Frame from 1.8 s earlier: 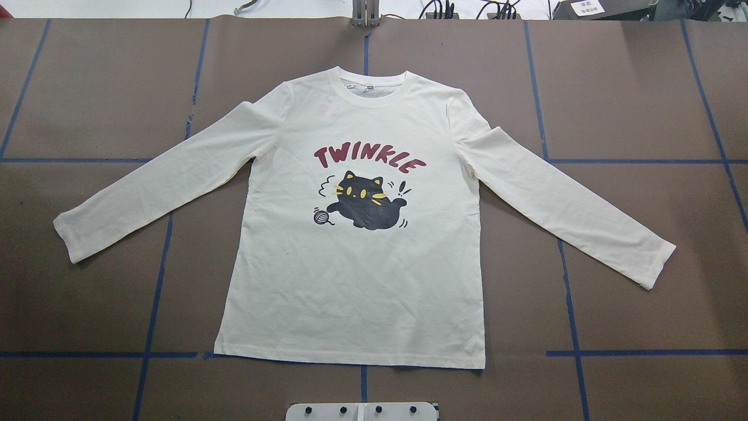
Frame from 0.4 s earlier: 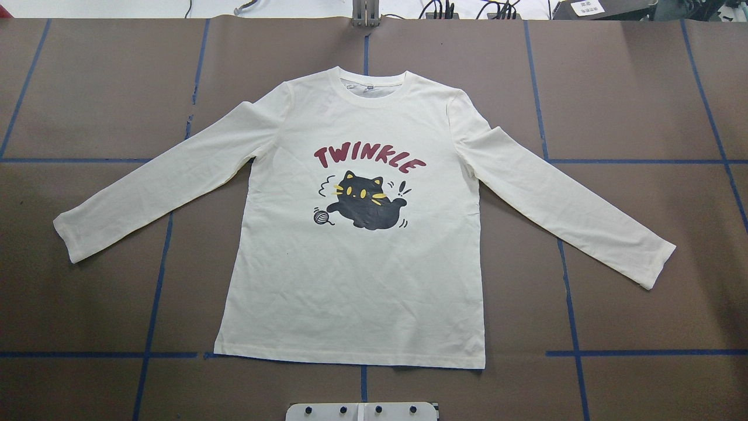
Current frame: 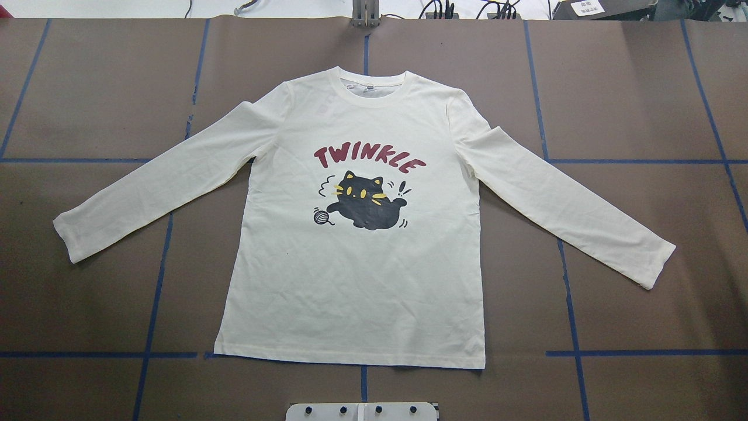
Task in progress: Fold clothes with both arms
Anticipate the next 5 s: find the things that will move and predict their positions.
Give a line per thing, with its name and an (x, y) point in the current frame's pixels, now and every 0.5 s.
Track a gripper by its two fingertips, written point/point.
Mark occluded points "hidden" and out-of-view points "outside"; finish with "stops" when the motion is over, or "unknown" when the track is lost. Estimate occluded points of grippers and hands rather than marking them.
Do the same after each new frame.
robot's right gripper: outside (671, 201)/(707, 203) (658, 238)/(683, 239) (660, 242)/(681, 243) (662, 244)/(683, 245) (661, 245)/(681, 246) (663, 244)/(669, 244) (659, 239)/(660, 239) (631, 188)/(632, 188) (547, 98)/(548, 98) (473, 27)/(473, 27)

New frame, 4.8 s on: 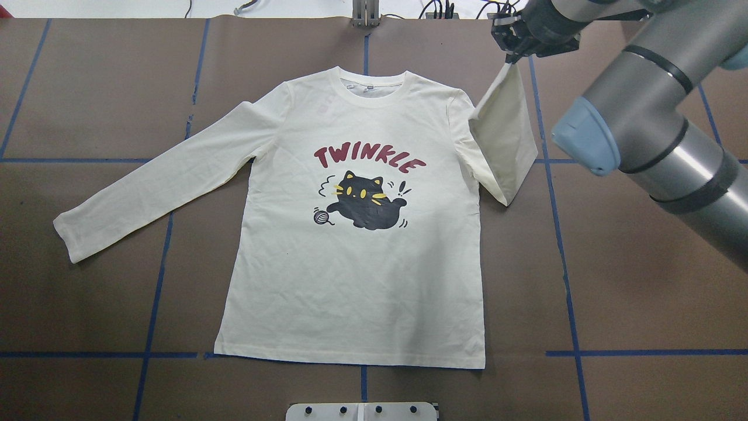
robot's left gripper: outside outside outside outside outside outside outside outside outside/(17, 157) (36, 195)/(63, 225) (52, 232)/(75, 265)
robot's right gripper: (506, 56)/(507, 56) (417, 16)/(418, 16) (333, 78)/(333, 78) (285, 91)/(286, 91) (276, 89)/(278, 89) (265, 62)/(302, 67) (333, 21)/(384, 24) (508, 39)/(557, 33) (615, 95)/(663, 84) (637, 117)/(686, 106) (645, 123)/(694, 112)

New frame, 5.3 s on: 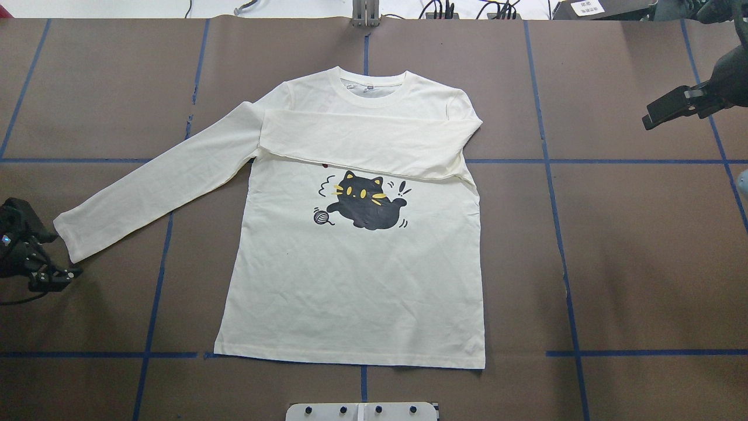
white long-sleeve cat shirt: (339, 223) (339, 223) (339, 223) (342, 222) (344, 221) (353, 222) (361, 224) stops
robot's left gripper: (58, 237)/(80, 271) (63, 240)/(81, 268) (72, 248)/(79, 258) (85, 241)/(85, 242) (105, 154)/(106, 155) (181, 51)/(182, 51) (321, 31)/(322, 31) (398, 96)/(399, 96) (437, 121)/(438, 122) (443, 128)/(474, 133) (324, 52)/(365, 69)
robot's right gripper: (646, 124)/(696, 113) (646, 124)/(696, 113) (646, 124)/(696, 113) (647, 124)/(696, 113) (649, 126)/(698, 115) (651, 126)/(702, 115) (655, 124)/(705, 114) (655, 122)/(707, 113) (655, 119)/(706, 112) (647, 113)/(698, 105) (582, 98)/(630, 87)

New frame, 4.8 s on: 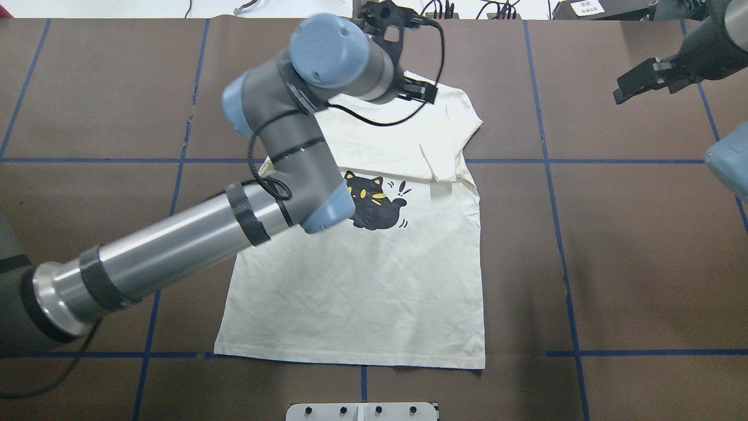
robot's left gripper: (383, 88)/(426, 99) (257, 5)/(296, 30) outside/(240, 3) outside/(234, 4) outside/(226, 13) outside/(222, 18) outside/(221, 18) outside/(219, 20) outside/(219, 21) outside/(222, 26) outside/(224, 32)
robot's right gripper: (618, 99)/(667, 89) (536, 106)/(584, 95) (472, 137)/(514, 124) (444, 180)/(480, 162) (431, 181)/(457, 165) (424, 180)/(448, 166) (427, 182)/(448, 168) (436, 176)/(446, 170) (452, 163)/(452, 163) (476, 161)/(476, 161) (479, 157)/(489, 152)

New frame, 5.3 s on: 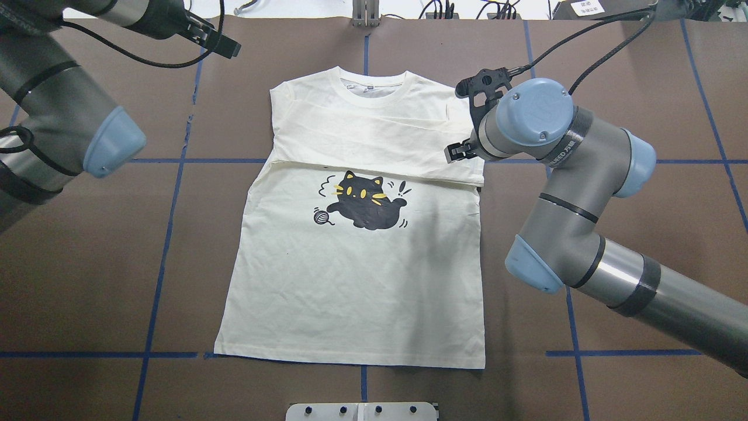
robot's left gripper: (198, 27)/(238, 53) (218, 127)/(260, 144) (215, 223)/(258, 233) (199, 284)/(235, 290) (214, 334)/(240, 336) (214, 339)/(240, 340) (214, 339)/(238, 341) (213, 340)/(237, 341) (212, 340)/(236, 341) (219, 341)/(232, 342) (223, 345)/(232, 346)
robot's right gripper: (459, 155)/(491, 146) (433, 189)/(479, 195) (444, 275)/(490, 290) (454, 295)/(500, 312) stops

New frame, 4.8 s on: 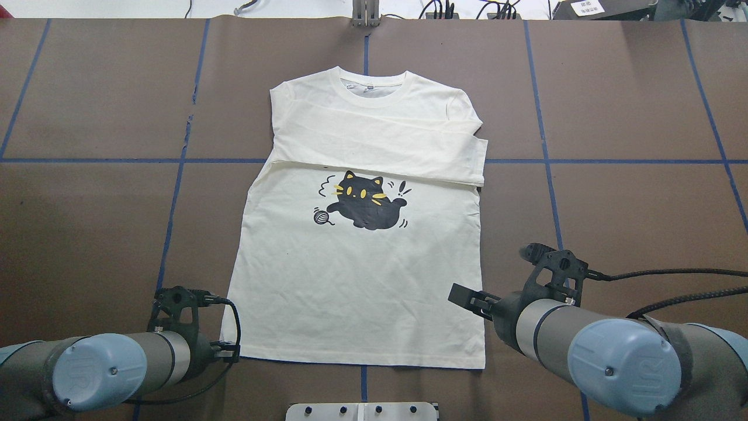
white long-sleeve cat shirt: (363, 228) (363, 228) (363, 228) (363, 228) (363, 228) (363, 228) (363, 228) (363, 228) (363, 228) (364, 229) (365, 255)
robot's left gripper: (221, 344)/(232, 345) (228, 344)/(229, 344) (231, 344)/(232, 344) (232, 343)/(233, 343) (233, 344)/(233, 344) (232, 344)/(233, 345) (232, 344)/(232, 344) (232, 344)/(232, 344) (233, 344)/(234, 344) (234, 348)/(234, 348) (214, 355)/(214, 355)
robot's right gripper: (458, 293)/(504, 310) (463, 296)/(509, 313) (469, 313)/(504, 330) (473, 336)/(507, 352) (476, 348)/(506, 361) (474, 356)/(500, 368) (475, 359)/(493, 367) (478, 360)/(487, 364) (477, 356)/(477, 356) (483, 335)/(483, 336) (529, 339)/(529, 339)

